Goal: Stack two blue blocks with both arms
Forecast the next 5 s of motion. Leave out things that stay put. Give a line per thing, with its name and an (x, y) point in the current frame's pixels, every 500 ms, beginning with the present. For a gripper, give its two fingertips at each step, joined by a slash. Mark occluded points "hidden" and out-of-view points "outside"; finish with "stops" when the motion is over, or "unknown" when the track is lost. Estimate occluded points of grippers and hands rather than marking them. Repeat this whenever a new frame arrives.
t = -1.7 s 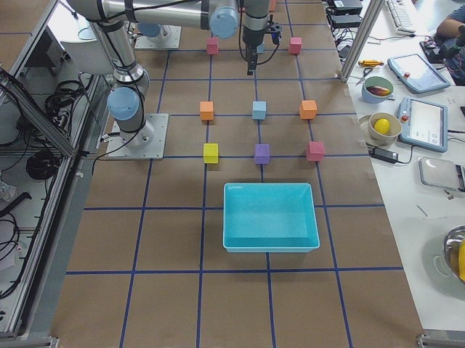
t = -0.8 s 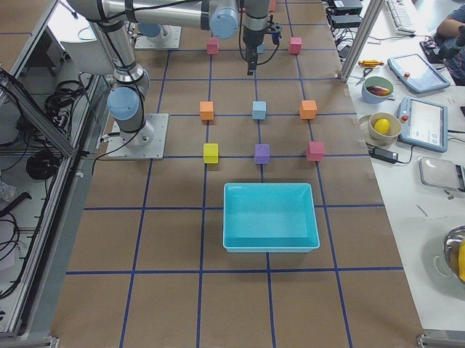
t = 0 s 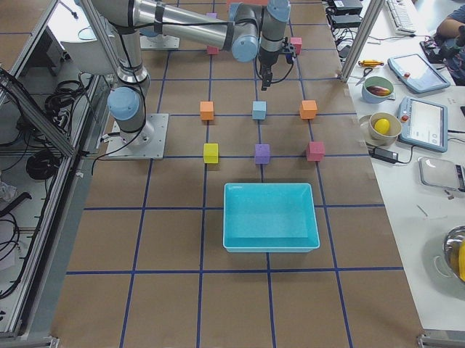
light blue block: (259, 110) (259, 110) (259, 110) (260, 110) (261, 109) (260, 103) (256, 85) (254, 77) stops
robot's left gripper: outside outside outside outside outside outside outside outside outside outside outside/(261, 2)
robot's right gripper: (262, 75)/(264, 90) (265, 92)/(267, 106) (263, 99)/(263, 113) (261, 100)/(261, 115) (261, 106)/(262, 115) (265, 98)/(266, 107) (259, 77)/(259, 85) (256, 71)/(256, 78) (255, 70)/(256, 77) (256, 70)/(256, 79) (265, 61)/(264, 74)

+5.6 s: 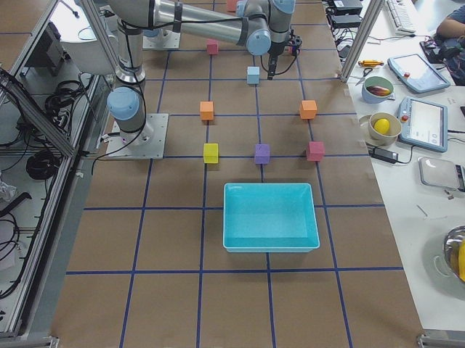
light blue block: hidden hidden hidden (262, 46) (259, 55) (256, 61) (254, 64) stops
robot's left gripper: (261, 21)/(264, 30) (256, 35)/(258, 44) (256, 39)/(258, 47) (262, 38)/(264, 43) (259, 49)/(260, 54) (253, 58)/(253, 63) (252, 60)/(253, 65) (251, 61)/(252, 66) (252, 59)/(253, 67) (259, 38)/(259, 47) outside/(257, 4)
robot's right gripper: (272, 65)/(270, 79) (259, 56)/(258, 70) (252, 54)/(250, 69) (249, 53)/(247, 68) stops

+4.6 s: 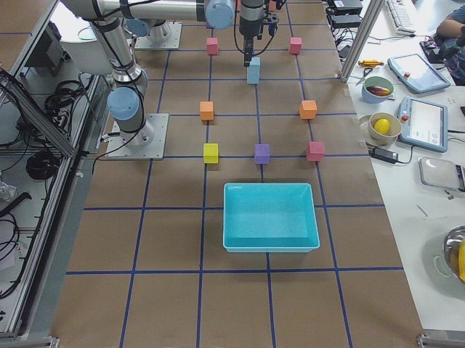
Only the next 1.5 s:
robot's left gripper: (260, 29)/(260, 39) outside outside outside

